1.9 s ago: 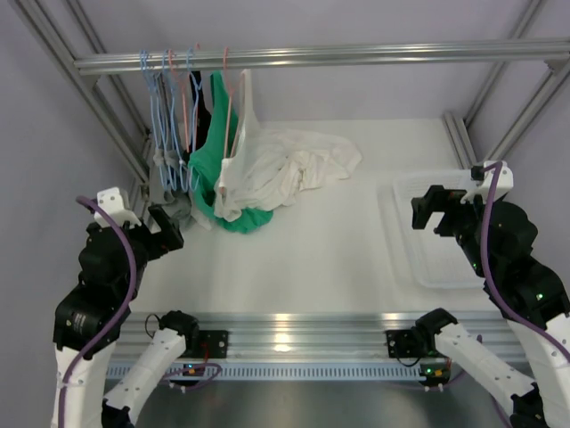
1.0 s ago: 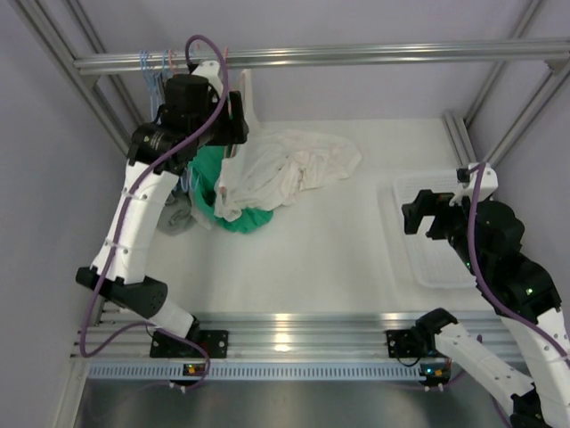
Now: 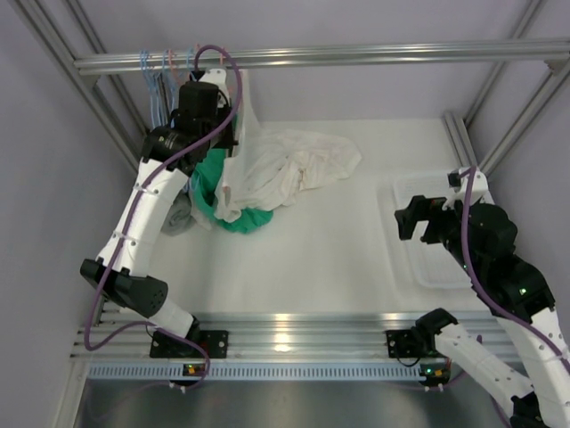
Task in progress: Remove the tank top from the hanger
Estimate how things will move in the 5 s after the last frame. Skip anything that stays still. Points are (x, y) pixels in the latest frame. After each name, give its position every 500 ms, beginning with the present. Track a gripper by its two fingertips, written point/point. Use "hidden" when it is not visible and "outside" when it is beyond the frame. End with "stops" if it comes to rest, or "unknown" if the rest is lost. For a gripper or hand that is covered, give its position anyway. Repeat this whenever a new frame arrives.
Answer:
white tank top: (274, 165) (273, 161) (273, 169) (273, 183) (272, 193) (272, 195) (281, 186) (282, 190) (292, 190) (290, 193) (293, 215)
pink wire hanger: (232, 124) (230, 117) (237, 143) (247, 169) (255, 187) (254, 188) (256, 190) (253, 180) (250, 124) (235, 91) (224, 89)
robot's left gripper: (230, 133)/(231, 133) (229, 129)/(230, 129) (231, 170)/(232, 170) (240, 206)/(240, 206) (245, 211)/(246, 212) (245, 212)/(245, 213) (245, 216)/(246, 216) (241, 214)/(242, 214) (245, 168)/(246, 168) (240, 130)/(241, 131) (222, 112)/(223, 112)
robot's right gripper: (397, 211)/(434, 208) (386, 213)/(422, 208) (361, 205)/(392, 195) (292, 182)/(314, 168) (285, 162)/(303, 152) (298, 148)/(299, 148) (315, 131)/(316, 131) (324, 132)/(325, 132) (301, 212)/(302, 212) (319, 230)/(320, 230) (340, 209)/(340, 209)

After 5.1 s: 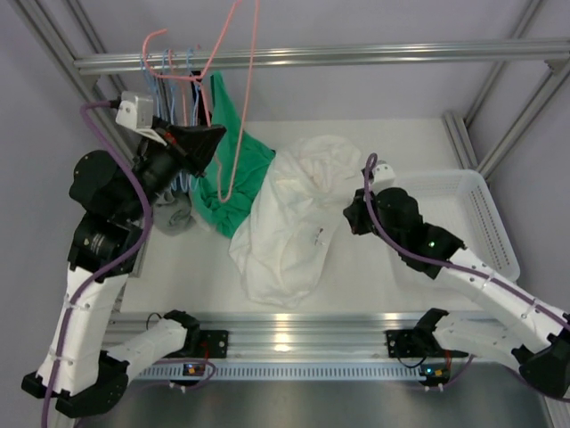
white tank top: (293, 218) (293, 220) (293, 220) (293, 220) (293, 220) (293, 220) (294, 220) (300, 225) (319, 220) (331, 222) (349, 187)
pink wire hanger: (223, 89) (210, 181) (232, 154) (238, 134) (243, 121) (242, 119) (237, 119) (241, 120) stops
robot's left gripper: (221, 126)/(222, 127) (203, 214)/(203, 214) (230, 169)/(230, 169) (236, 135)/(236, 135) (247, 133)/(247, 133) (213, 160)/(248, 157) (166, 191)/(205, 185) (168, 204)/(206, 200) (163, 216)/(200, 211) (171, 221)/(207, 216) (171, 219)/(207, 213)
robot's right gripper: (345, 210)/(345, 210) (339, 229)/(339, 229) (318, 226)/(348, 218) (323, 227)/(353, 219) (321, 230)/(350, 220) (298, 221)/(324, 208) (290, 229)/(314, 216) (320, 229)/(320, 229) (336, 173)/(336, 173) (339, 196)/(340, 196) (362, 109)/(362, 109)

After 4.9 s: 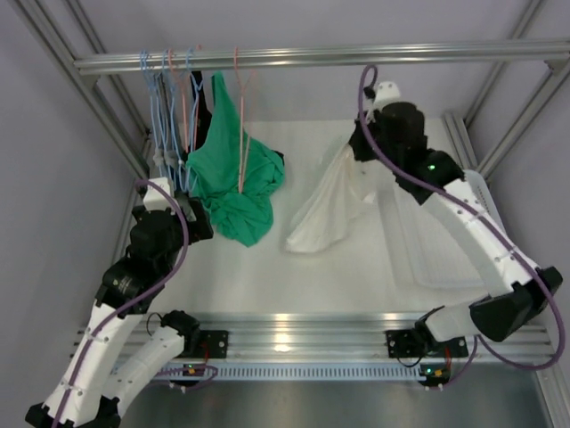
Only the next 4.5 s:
white tank top: (333, 198) (440, 123) (476, 198) (455, 206) (440, 215) (438, 217) stops
robot's left gripper: (171, 219)/(207, 213) (174, 219)/(210, 215) (182, 220)/(217, 217) (185, 220)/(219, 218) (185, 220)/(219, 218) (177, 220)/(211, 215) (167, 222)/(200, 212) (155, 225)/(188, 212) (162, 229)/(195, 218) (171, 227)/(204, 218)
robot's right gripper: (350, 139)/(351, 139) (511, 5)/(512, 6) outside (506, 103)/(507, 103) (470, 188)/(471, 189) (452, 217)/(453, 218) (451, 200)/(477, 224) (410, 198)/(451, 201) (434, 207)/(477, 211) (432, 210)/(475, 214)

